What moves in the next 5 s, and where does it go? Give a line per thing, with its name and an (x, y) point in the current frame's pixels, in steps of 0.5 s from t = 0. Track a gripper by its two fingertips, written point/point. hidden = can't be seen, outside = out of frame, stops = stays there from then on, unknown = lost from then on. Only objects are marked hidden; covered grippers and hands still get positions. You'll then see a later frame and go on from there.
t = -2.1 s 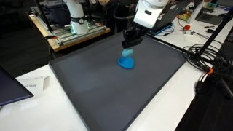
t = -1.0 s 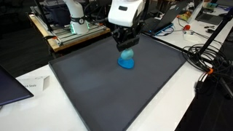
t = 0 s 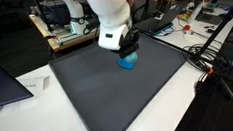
teal scoop with black handle: (131, 55) (131, 59) (128, 60) (129, 61) (129, 61) (127, 60) (128, 60) (130, 60) (132, 59) (134, 57) (135, 57)
gripper: (123, 53)/(131, 49) (123, 59)/(130, 55) (119, 61)/(125, 56) (119, 60)/(125, 55) (118, 61)/(124, 57) (118, 58)/(123, 53) (118, 58)/(123, 54) (121, 58)/(126, 54) (123, 57)/(128, 52) (127, 54)/(132, 49) (130, 52)/(136, 48)

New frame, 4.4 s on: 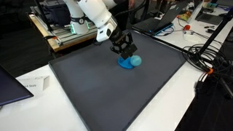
teal scoop with black handle: (134, 57) (135, 57) (136, 57) (134, 58) (132, 59) (131, 60) (129, 61) (128, 60) (125, 56) (122, 52) (121, 48)
gripper: (126, 55)/(131, 50) (130, 52)/(135, 48) (130, 52)/(135, 48) (127, 52)/(133, 49) (125, 52)/(131, 49) (125, 52)/(131, 50) (124, 54)/(130, 51) (123, 53)/(129, 51) (120, 48)/(126, 47) (119, 42)/(125, 43) (118, 38)/(125, 39)

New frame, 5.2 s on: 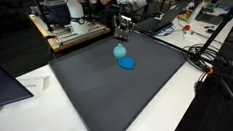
teal scoop with black handle: (121, 47) (118, 49) (116, 51) (119, 52) (122, 52) (124, 54) (124, 58) (122, 61) (120, 61) (118, 59) (118, 55)
gripper: (118, 36)/(125, 38) (116, 38)/(123, 41) (116, 41)/(122, 44) (117, 42)/(123, 45) (120, 42)/(126, 45) (125, 43)/(130, 47) (124, 48)/(129, 51) (122, 51)/(127, 54) (120, 52)/(126, 54) (117, 50)/(124, 52) (116, 47)/(123, 48)

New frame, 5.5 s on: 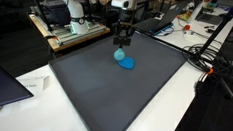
teal scoop with black handle: (120, 51) (119, 47) (122, 44) (124, 43) (126, 42) (126, 44) (128, 49) (128, 54) (128, 56) (128, 57) (127, 58)
gripper: (117, 43)/(124, 43) (116, 40)/(122, 40) (118, 37)/(125, 37) (119, 36)/(126, 36) (121, 36)/(127, 36) (121, 37)/(127, 38) (123, 42)/(129, 43) (123, 47)/(129, 49) (123, 49)/(128, 52) (122, 51)/(127, 54) (121, 52)/(126, 55)

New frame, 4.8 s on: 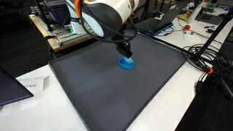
teal scoop with black handle: (127, 58) (127, 59) (126, 60) (126, 61) (126, 61) (125, 62) (124, 62) (123, 60) (122, 56) (122, 55) (123, 56)
gripper: (122, 51)/(126, 54) (121, 52)/(125, 55) (120, 53)/(124, 57) (118, 54)/(122, 58) (118, 55)/(121, 58) (117, 55)/(121, 59) (117, 54)/(121, 58) (118, 52)/(123, 55) (117, 46)/(123, 48) (117, 45)/(124, 47) (118, 47)/(125, 48)

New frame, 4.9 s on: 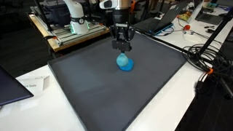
teal scoop with black handle: (122, 56) (124, 59) (124, 61) (123, 63) (123, 65) (125, 66) (126, 64) (122, 59) (120, 56) (122, 55) (126, 52)
gripper: (118, 47)/(125, 48) (121, 50)/(128, 51) (122, 51)/(129, 52) (121, 53)/(128, 54) (121, 56)/(128, 57) (122, 57)/(129, 58) (122, 55)/(130, 54) (119, 49)/(126, 49) (117, 47)/(124, 47) (118, 46)/(125, 46) (121, 44)/(128, 44)

